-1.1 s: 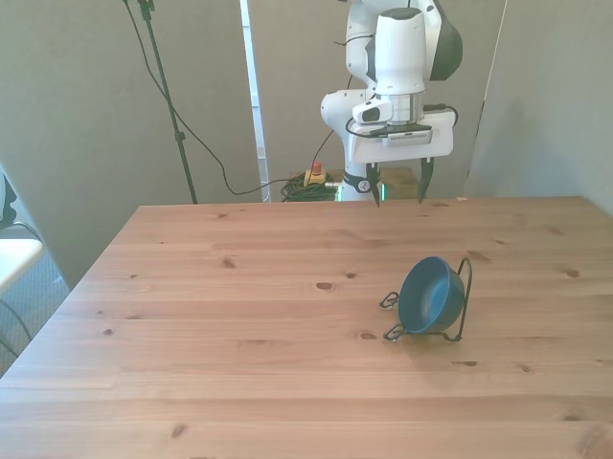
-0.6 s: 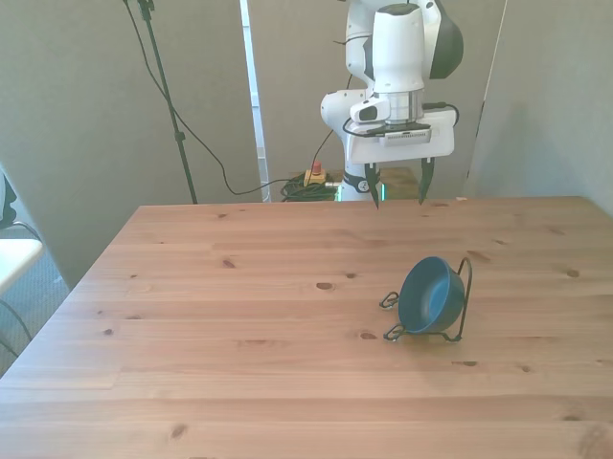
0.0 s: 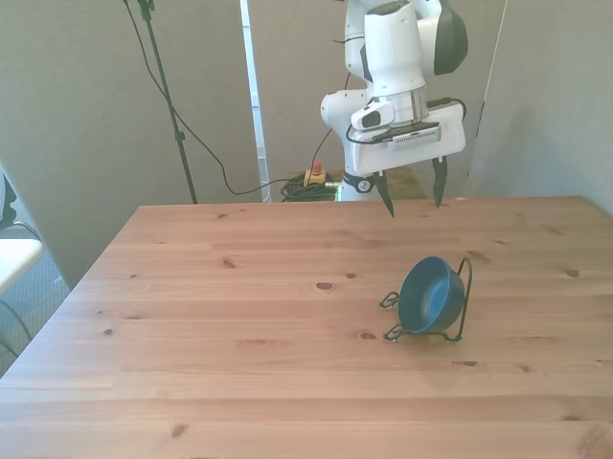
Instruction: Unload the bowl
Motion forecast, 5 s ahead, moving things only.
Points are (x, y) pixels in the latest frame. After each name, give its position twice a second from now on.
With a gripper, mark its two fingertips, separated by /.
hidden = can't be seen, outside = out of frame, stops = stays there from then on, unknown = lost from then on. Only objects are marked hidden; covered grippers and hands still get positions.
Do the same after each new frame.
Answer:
blue bowl: (431, 296) (431, 296) (431, 296) (431, 296) (431, 296) (431, 296) (431, 296) (431, 296) (429, 294) (412, 267) (383, 230)
gripper: (395, 213)/(436, 203) (410, 229)/(452, 213) (408, 246)/(452, 229) (414, 248)/(455, 226) (419, 286)/(456, 260) (426, 284)/(460, 254) (428, 279)/(453, 256) (438, 275)/(444, 269) (442, 267)/(442, 266) (434, 240)/(434, 240) (408, 209)/(408, 209)

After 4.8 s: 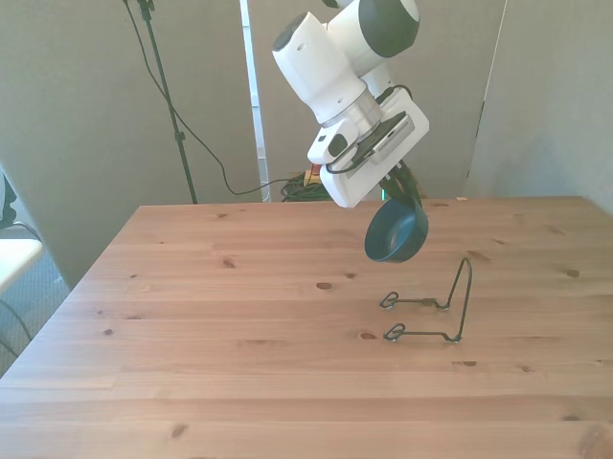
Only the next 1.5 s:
blue bowl: (397, 230) (363, 229) (357, 235) (354, 239)
gripper: (419, 210)/(419, 210) (384, 214)/(384, 214) (378, 229)/(378, 229) (373, 231)/(374, 230)

